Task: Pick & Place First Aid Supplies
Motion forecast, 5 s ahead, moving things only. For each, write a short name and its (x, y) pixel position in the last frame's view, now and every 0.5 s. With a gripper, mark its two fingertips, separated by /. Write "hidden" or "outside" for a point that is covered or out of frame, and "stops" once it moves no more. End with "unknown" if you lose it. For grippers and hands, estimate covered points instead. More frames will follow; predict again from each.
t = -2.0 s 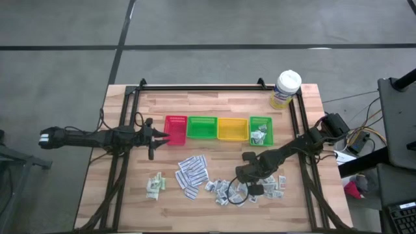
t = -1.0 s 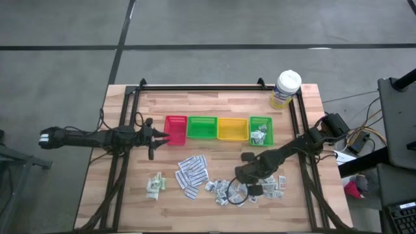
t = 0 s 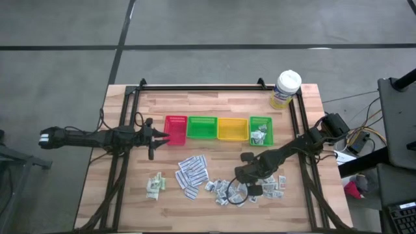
robot's right gripper: (243, 178)/(243, 178) (242, 177)/(242, 177) (243, 175)/(243, 175) (244, 165)/(244, 165) (253, 144)/(253, 144) (262, 130)/(262, 130) (264, 128)/(264, 128) (261, 128)/(261, 128) (257, 128)/(257, 128) (258, 128)/(258, 127) (256, 127)/(258, 124)

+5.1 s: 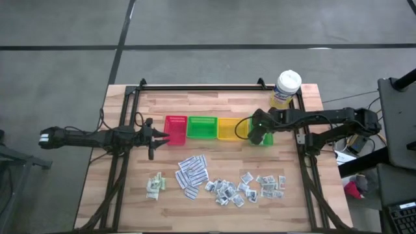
robot's right gripper: (254, 128)/(256, 125) (250, 147)/(251, 145) (247, 167)/(247, 165) (249, 174)/(249, 172) (250, 178)/(249, 176) (249, 178)/(248, 175) (247, 181)/(245, 175) stops

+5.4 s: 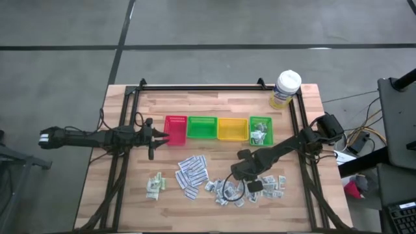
small white sachet: hidden hidden hidden hidden (256, 149) (260, 137) (265, 123) (266, 118) hidden hidden hidden
robot's right gripper: (245, 177)/(244, 174) (245, 176)/(244, 175) (245, 174)/(245, 174) (248, 174)/(248, 174) (252, 160)/(252, 160) (260, 133)/(260, 133) (268, 119)/(268, 119) (266, 123)/(266, 123) (261, 131)/(261, 131) stops

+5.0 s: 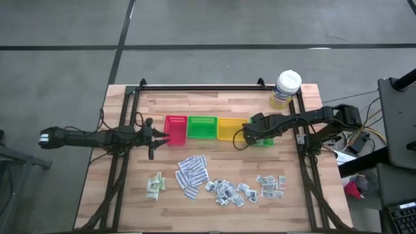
robot's right gripper: (259, 132)/(261, 131) (257, 131)/(261, 129) (249, 133)/(253, 130) (234, 143)/(236, 140) (234, 150)/(236, 146) (233, 160)/(233, 158) (237, 176)/(237, 173) (240, 186)/(239, 184) (242, 191)/(241, 187) (244, 187)/(243, 182) (242, 185)/(242, 180)

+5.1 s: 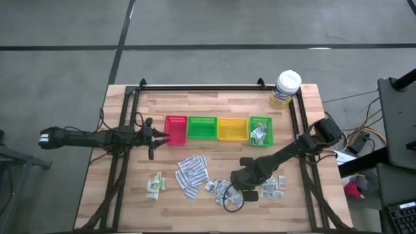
small white sachet: hidden hidden hidden hidden (253, 158) (259, 138) (259, 127) hidden hidden hidden hidden
robot's right gripper: (242, 184)/(242, 180) (243, 180)/(243, 180) (243, 178)/(243, 178) (242, 174)/(242, 174) (262, 145)/(262, 145) (268, 132)/(268, 132) (266, 123)/(266, 123) (263, 128)/(263, 128) stops

